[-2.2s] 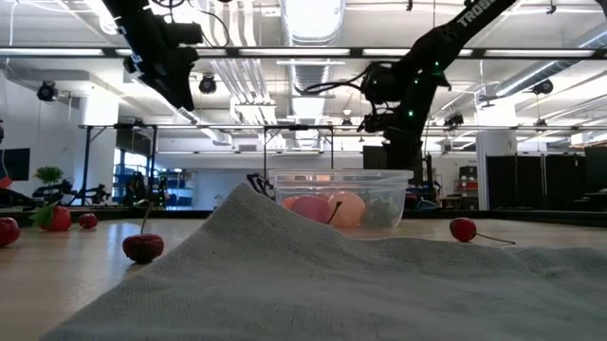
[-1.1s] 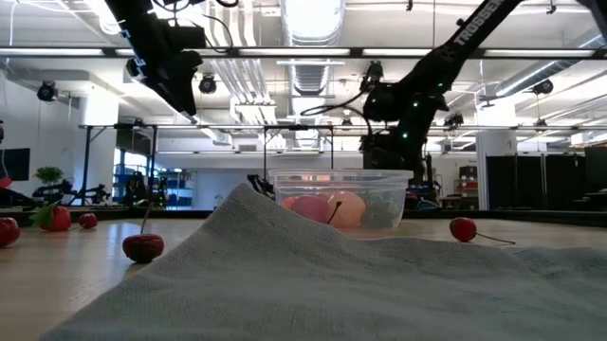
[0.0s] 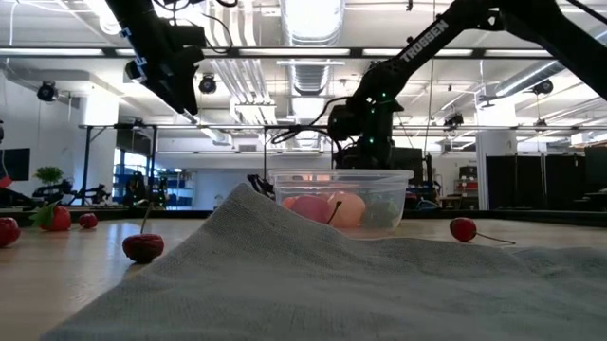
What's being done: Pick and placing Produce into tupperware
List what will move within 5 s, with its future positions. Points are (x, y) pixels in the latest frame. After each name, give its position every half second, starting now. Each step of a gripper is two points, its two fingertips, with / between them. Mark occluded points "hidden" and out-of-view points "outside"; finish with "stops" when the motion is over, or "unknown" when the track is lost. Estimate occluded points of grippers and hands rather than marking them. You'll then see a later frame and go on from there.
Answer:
green lime: hidden hidden hidden hidden (334, 127) (341, 151) (353, 194) stops
robot's left gripper: (183, 111)/(195, 113) (184, 111)/(195, 112) (184, 110)/(195, 112) (184, 111)/(195, 112) (187, 110)/(199, 111) (187, 111)/(198, 112) (187, 114)/(198, 112) (123, 146)/(143, 147) (80, 186)/(105, 189) (69, 211)/(96, 214) (80, 226)/(97, 227)
robot's right gripper: (366, 211)/(381, 212) (371, 214)/(383, 214) (377, 211)/(388, 212) (366, 192)/(377, 195) (324, 125)/(335, 143) (333, 140)/(347, 153) (324, 134)/(346, 147) (330, 113)/(357, 119) (348, 127)/(373, 130) (350, 131)/(375, 134) (350, 131)/(374, 134)

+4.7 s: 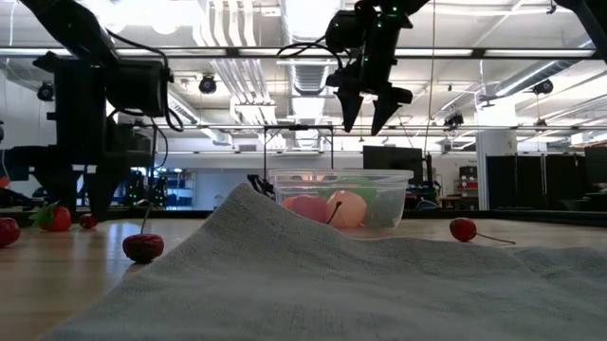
dark red cherry: (87, 221) hidden hidden hidden (314, 194) stops
robot's left gripper: (72, 218)/(98, 220) (82, 227)/(95, 228) (155, 202)/(158, 201) (286, 145)/(288, 142) (296, 165)/(310, 151) (213, 157)/(230, 150) (181, 161)/(196, 155) (178, 171)/(192, 167) (175, 172)/(187, 168) (164, 183)/(173, 183) (163, 184)/(171, 184)
robot's right gripper: (350, 131)/(374, 134) (350, 131)/(374, 134) (350, 131)/(374, 134) (360, 112)/(383, 114) (375, 108)/(397, 110) (401, 136)/(419, 145) (459, 129)/(451, 138) (496, 167)/(489, 185) (471, 207)/(455, 209) (467, 211)/(456, 209) (457, 214)/(453, 213)

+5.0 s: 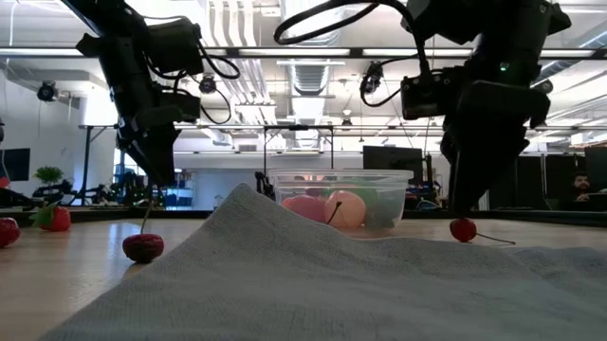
red cherry with stem: (463, 229) (463, 229) (463, 229) (463, 229) (467, 225) hidden (386, 191) (388, 195) stops
robot's left gripper: (163, 184)/(171, 184) (163, 184)/(171, 184) (164, 185)/(171, 184) (163, 185)/(171, 185) (163, 185)/(171, 185) (164, 185)/(172, 185) (168, 184)/(173, 184) (172, 182)/(174, 187) (93, 198)/(93, 203) (57, 193)/(65, 196) (23, 210)/(38, 220)
robot's right gripper: (457, 214)/(453, 213) (466, 229)/(459, 226) (462, 244)/(456, 238) (459, 240)/(455, 236) (468, 239)/(466, 236) (430, 175)/(431, 176) (350, 146)/(357, 151) (331, 139)/(351, 147) (327, 112)/(348, 120) (334, 125)/(355, 131) (335, 126)/(355, 130)

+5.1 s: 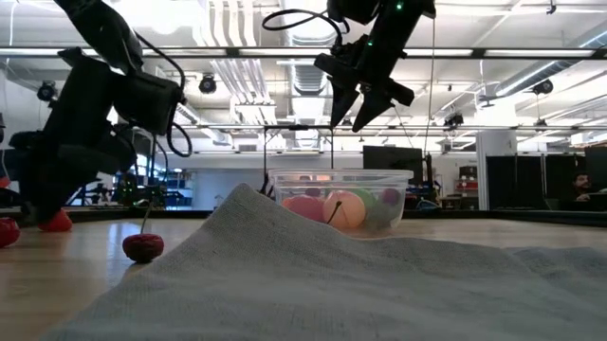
strawberry with green leaves: (53, 218) (54, 220) (84, 211) (177, 175) (264, 135) (317, 164) (380, 217) stops
robot's left gripper: (25, 213)/(39, 222) (42, 222)/(54, 228) (70, 218)/(77, 221) (179, 187)/(185, 186) (266, 143)/(269, 139) (304, 166)/(307, 160) (297, 172)/(312, 153) (234, 132)/(252, 117) (198, 105)/(218, 87) (184, 119)/(204, 103) (184, 119)/(204, 102)
robot's right gripper: (335, 126)/(355, 130) (335, 126)/(354, 130) (336, 126)/(354, 130) (337, 116)/(355, 121) (373, 82)/(391, 87) (385, 76)/(403, 81) (385, 84)/(408, 89) (347, 147)/(366, 151) (322, 185)/(343, 186) (319, 202)/(340, 202) (312, 207)/(334, 207)

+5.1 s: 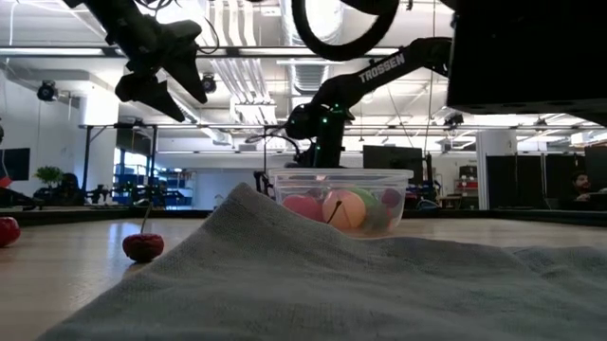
red apple: hidden hidden hidden (318, 132) (353, 146) (342, 158) (338, 183) stops
robot's left gripper: (184, 119)/(205, 102) (184, 118)/(204, 102) (184, 118)/(204, 102) (184, 119)/(204, 103) (183, 122)/(202, 106) (172, 145)/(186, 131) (184, 142)/(190, 127) (201, 159)/(198, 133) (249, 155)/(221, 132) (153, 161)/(141, 141) (28, 164)/(15, 158)
robot's right gripper: (310, 209)/(332, 208) (310, 209)/(331, 208) (313, 206)/(332, 207) (319, 129)/(330, 142) (357, 136)/(365, 148) (339, 137)/(353, 138) (332, 135)/(361, 138) (370, 47)/(394, 56) (456, 26)/(486, 46) (474, 27)/(499, 48) (461, 28)/(487, 46)

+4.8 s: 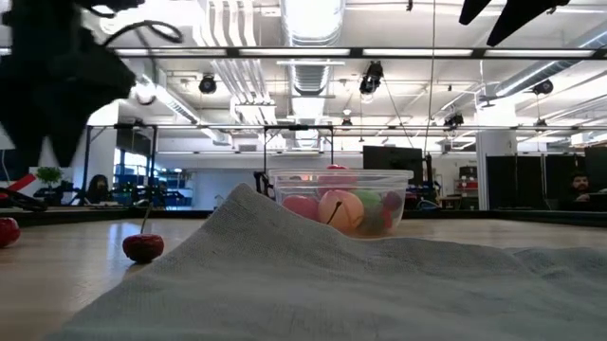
robot's left gripper: (35, 164)/(65, 164) outside outside outside outside outside outside outside outside (276, 121)/(277, 119) (322, 120)/(329, 111)
robot's right gripper: (463, 27)/(489, 45) (456, 30)/(486, 48) (450, 35)/(482, 51) (447, 37)/(480, 53) stops

